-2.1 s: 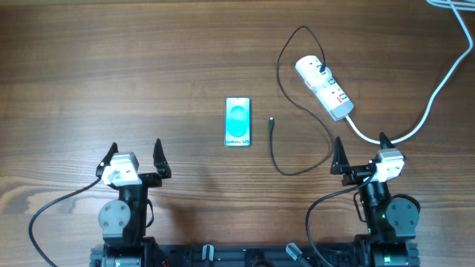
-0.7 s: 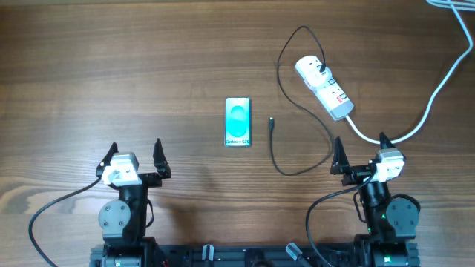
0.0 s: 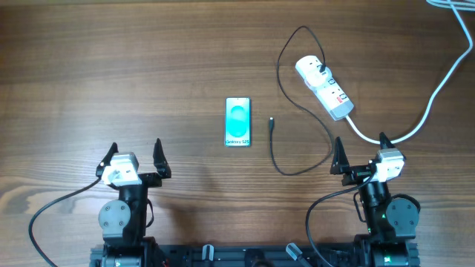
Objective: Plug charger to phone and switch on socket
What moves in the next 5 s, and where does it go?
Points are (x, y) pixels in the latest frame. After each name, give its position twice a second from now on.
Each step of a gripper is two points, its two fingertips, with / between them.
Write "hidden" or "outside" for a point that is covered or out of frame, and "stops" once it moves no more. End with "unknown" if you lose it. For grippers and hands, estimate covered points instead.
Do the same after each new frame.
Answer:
robot's left gripper: (117, 144)/(157, 140) (146, 140)/(179, 145) (137, 129)/(168, 146) (138, 96)/(172, 102) (184, 119)/(210, 101) (202, 150)/(240, 140) (203, 146)/(240, 135) (214, 141)/(251, 135) (223, 117)/(258, 112) (219, 109)/(255, 109) (222, 105)/(257, 104)

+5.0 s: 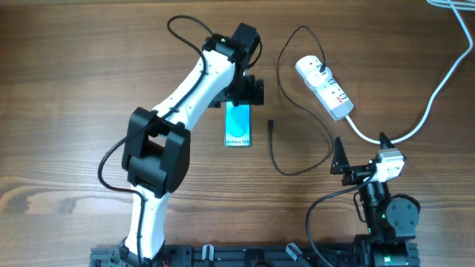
robot's left gripper: (222, 105)/(257, 104) (229, 116)/(262, 118) (218, 116)/(251, 115) (219, 122)/(252, 122) (221, 123)/(254, 122) (222, 123)/(254, 122) (224, 124)/(253, 122) (227, 124)/(249, 123) (226, 127)/(248, 126) (223, 129)/(247, 128) (219, 133)/(250, 131)

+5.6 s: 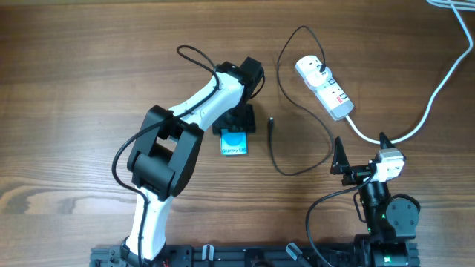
blue-screen Galaxy phone: (233, 130) (240, 113) (250, 90) (247, 76) (241, 73) (241, 73) (241, 73) (241, 73) (241, 73) (240, 72) (235, 70)
robot's left gripper: (224, 134)/(246, 134) (228, 119)/(251, 114) (251, 100)/(260, 79) (242, 87)/(245, 62) (240, 85)/(242, 60) stops
robot's right gripper: (338, 138)/(379, 134) (338, 138)/(379, 134) (338, 138)/(379, 134) (337, 139)/(376, 134) (339, 165)/(323, 151) (306, 113)/(336, 123) (237, 113)/(282, 95) (219, 91)/(263, 85) (230, 83)/(248, 82) (237, 83)/(242, 82) (240, 81)/(242, 81)

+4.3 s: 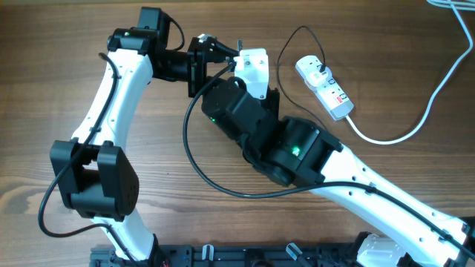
blue-screen Galaxy phone: (241, 73) (237, 70) (232, 69) (249, 78) (249, 76) (247, 74) (245, 73) (246, 74) (243, 63) (178, 80) (150, 93)
robot's left gripper: (240, 84)/(242, 59) (238, 83)/(240, 57) (238, 86)/(239, 51) (239, 83)/(240, 55) (239, 81)/(240, 56) (240, 75)/(240, 62) (240, 73)/(240, 64) (240, 69)/(240, 69) (240, 66)/(240, 66) (179, 85)/(180, 84) (148, 93)/(148, 93)
robot's right gripper: (235, 83)/(244, 82) (241, 82)/(242, 81) (235, 75)/(237, 75) (256, 86)/(256, 88) (250, 80)/(250, 82) (249, 78)/(249, 80) (247, 79)/(247, 80) (234, 65)/(240, 81) (315, 61)/(345, 88) (272, 103)/(309, 111) (265, 127)/(280, 128)

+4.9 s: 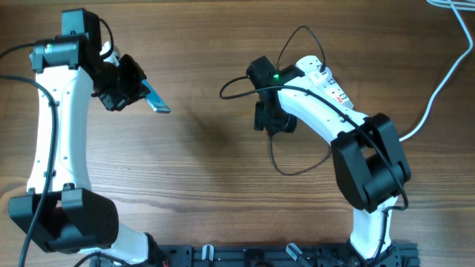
blue-screen Galaxy phone: (150, 93) (150, 93) (150, 93) (150, 93) (150, 93) (170, 74) (200, 59) (213, 58) stops
black charger cable: (301, 108) (301, 108) (301, 108) (301, 108) (301, 108) (294, 105) (279, 106) (270, 107) (269, 105) stops
robot's left gripper: (148, 93)/(148, 93) (147, 94)/(148, 93) (147, 94)/(147, 93) (147, 94)/(147, 93) (147, 94)/(147, 93) (164, 82)/(165, 82) (193, 59)/(193, 58) (213, 67)/(213, 66) stops
robot's right gripper: (264, 127)/(283, 129) (267, 131)/(277, 132) (269, 131)/(275, 131) (268, 131)/(275, 131) (268, 130)/(273, 131) (271, 133)/(271, 133) (247, 122)/(247, 122) (232, 122)/(233, 122) (225, 120)/(225, 120) stops

